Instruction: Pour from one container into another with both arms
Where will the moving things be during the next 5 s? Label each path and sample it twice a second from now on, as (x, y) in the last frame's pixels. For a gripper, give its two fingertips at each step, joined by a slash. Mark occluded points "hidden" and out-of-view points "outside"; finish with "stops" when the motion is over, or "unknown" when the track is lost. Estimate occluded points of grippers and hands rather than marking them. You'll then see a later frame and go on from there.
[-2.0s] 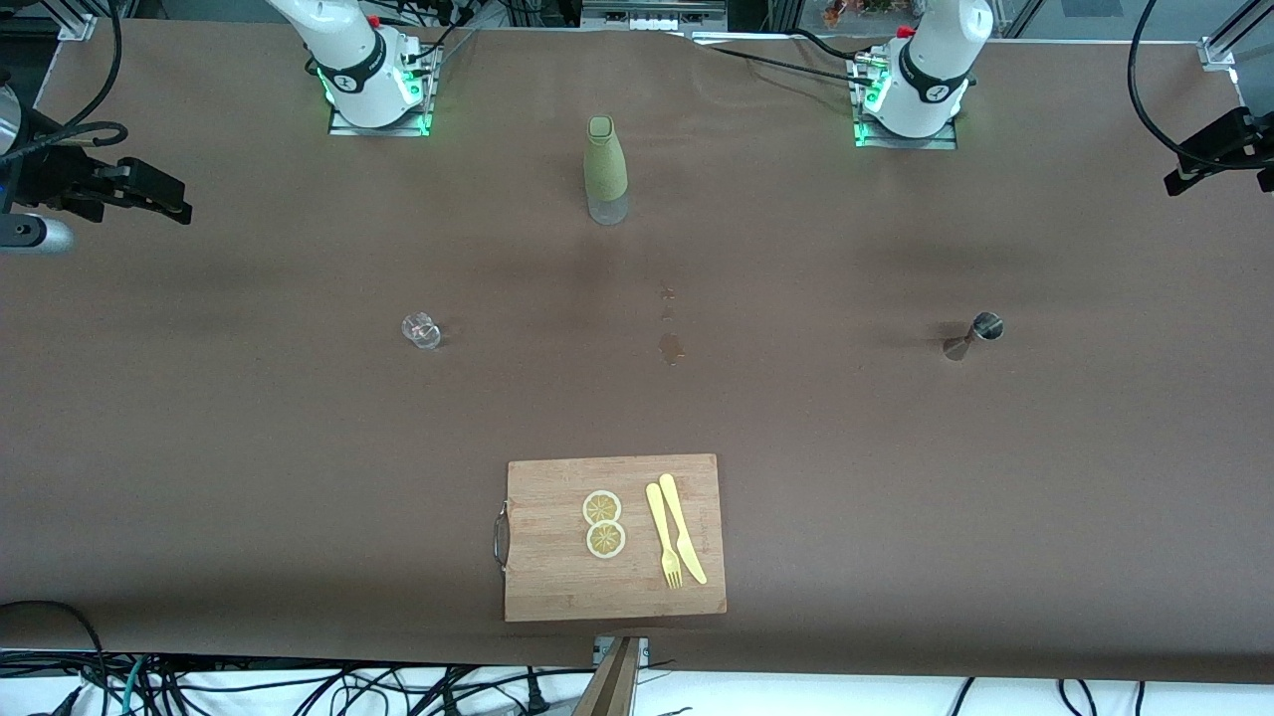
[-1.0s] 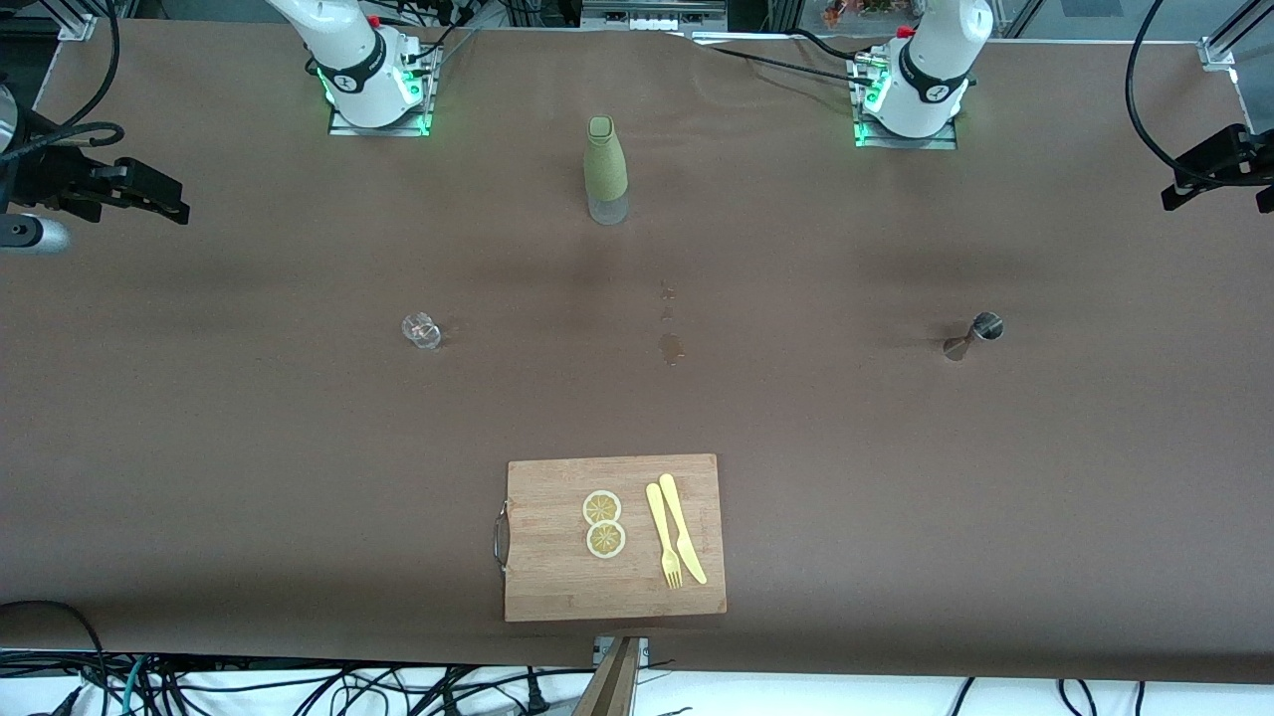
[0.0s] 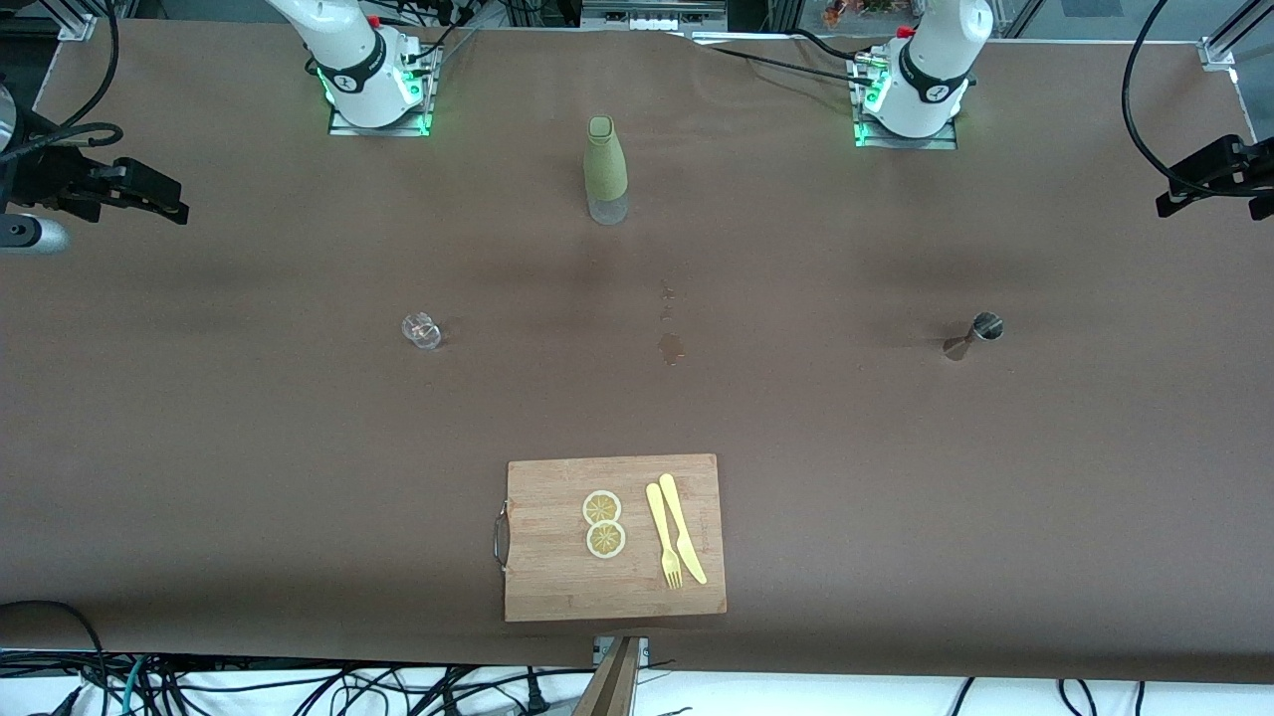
robot's left gripper: (1162, 203)/(1249, 204) (1158, 203)/(1245, 204) (1156, 198)/(1243, 199) (1149, 196)/(1236, 197) (1148, 189)/(1235, 190) stops

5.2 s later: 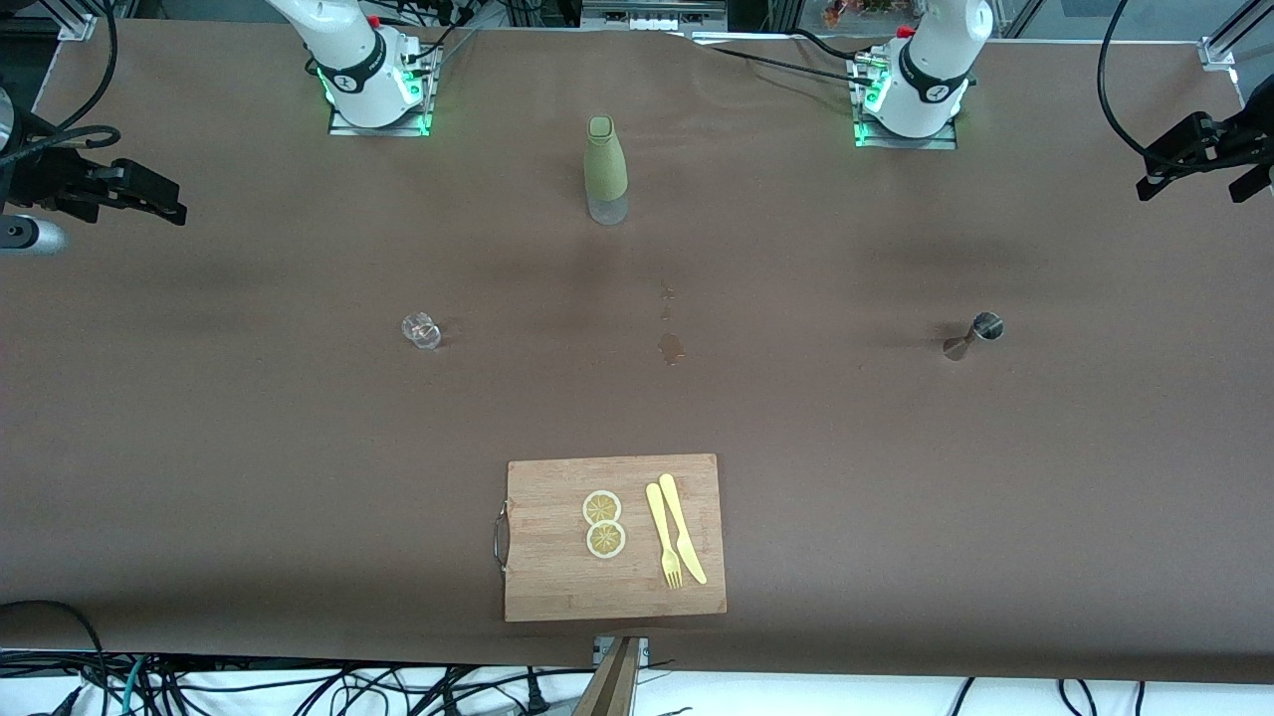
robot's left gripper: (1143, 188)/(1230, 188) (1144, 189)/(1231, 188) (1146, 199)/(1234, 199) (1130, 214)/(1213, 214) (1131, 209)/(1214, 209) (1136, 204)/(1220, 203) (1133, 204)/(1217, 204) (1125, 224)/(1208, 222) (1141, 271)/(1210, 285) (1129, 298)/(1175, 330) (1089, 324)/(1117, 367)
robot's right gripper: (98, 215)/(179, 217) (98, 215)/(179, 217) (98, 215)/(179, 217) (98, 215)/(179, 217) (98, 215)/(179, 217) (98, 215)/(179, 217) (99, 216)/(180, 218) (101, 218)/(181, 220) (113, 229)/(191, 231) (131, 241)/(207, 242) (157, 278)/(227, 258)

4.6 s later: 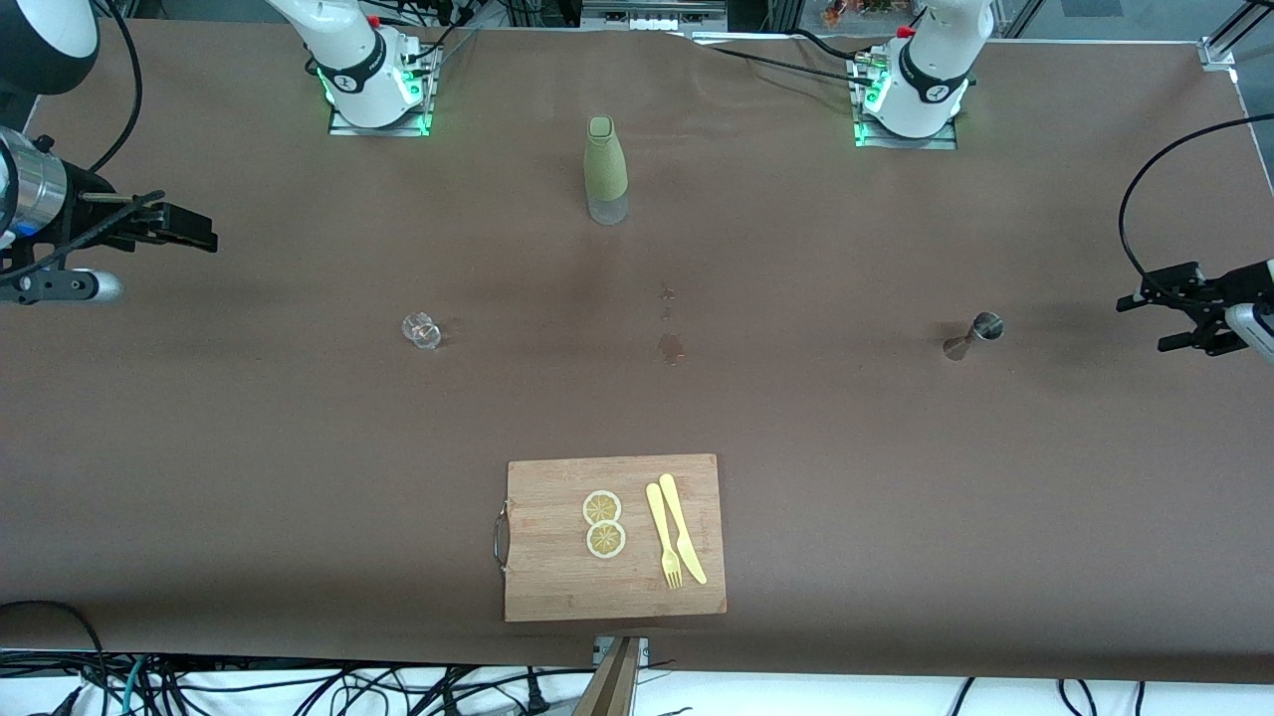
robot's left gripper: (1121, 303)/(1160, 339) (1074, 331)/(1098, 378) (1044, 343)/(1065, 393) (1014, 330)/(1026, 379) (978, 326)/(984, 372) (959, 326)/(961, 365) (964, 318)/(966, 355) (962, 322)/(963, 349) (961, 329)/(962, 342) (965, 320)/(965, 332) (960, 307)/(960, 320)
robot's right gripper: (135, 244)/(211, 244) (176, 294)/(240, 268) (232, 329)/(273, 285) (299, 339)/(320, 287) (354, 343)/(363, 291) (371, 336)/(376, 285) (386, 348)/(392, 298) (398, 368)/(406, 318) (418, 366)/(423, 317) (428, 365)/(433, 316) (439, 366)/(444, 317)

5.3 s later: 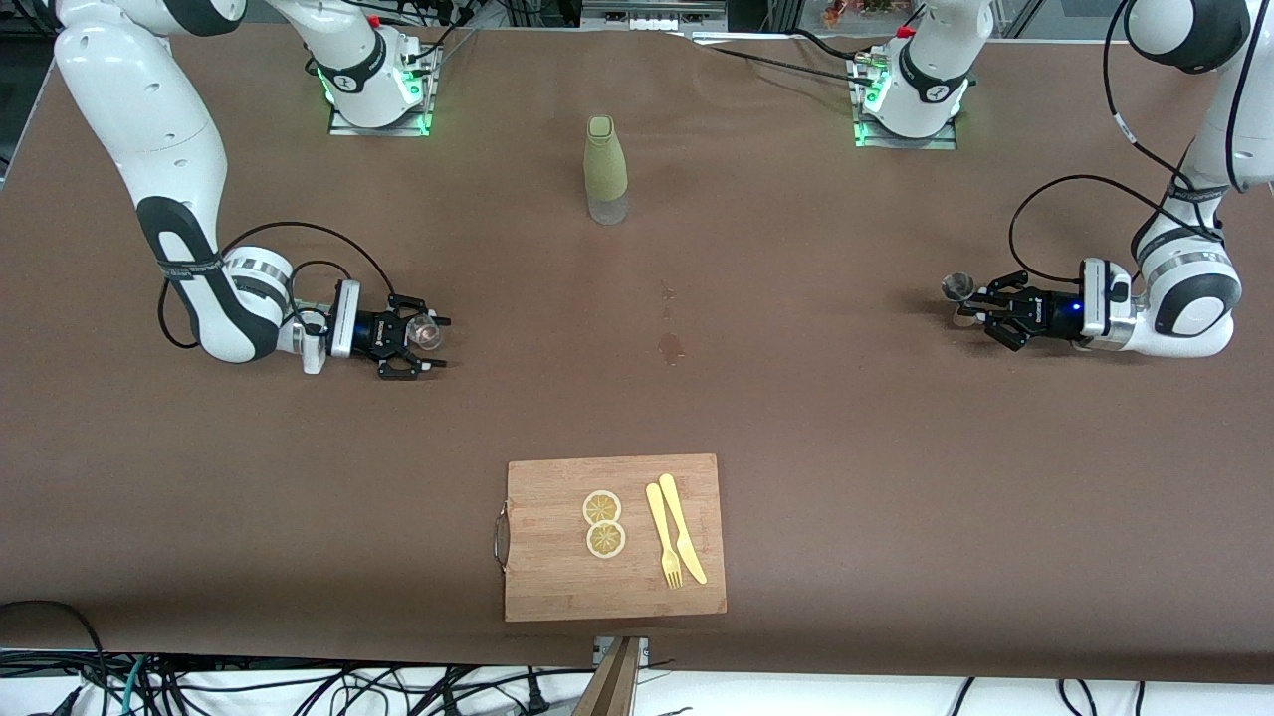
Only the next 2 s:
robot's left gripper: (960, 295)/(960, 307) (965, 295)/(965, 296) (978, 303)/(979, 317) (1072, 272)/(1077, 327) (1120, 223)/(1139, 282)

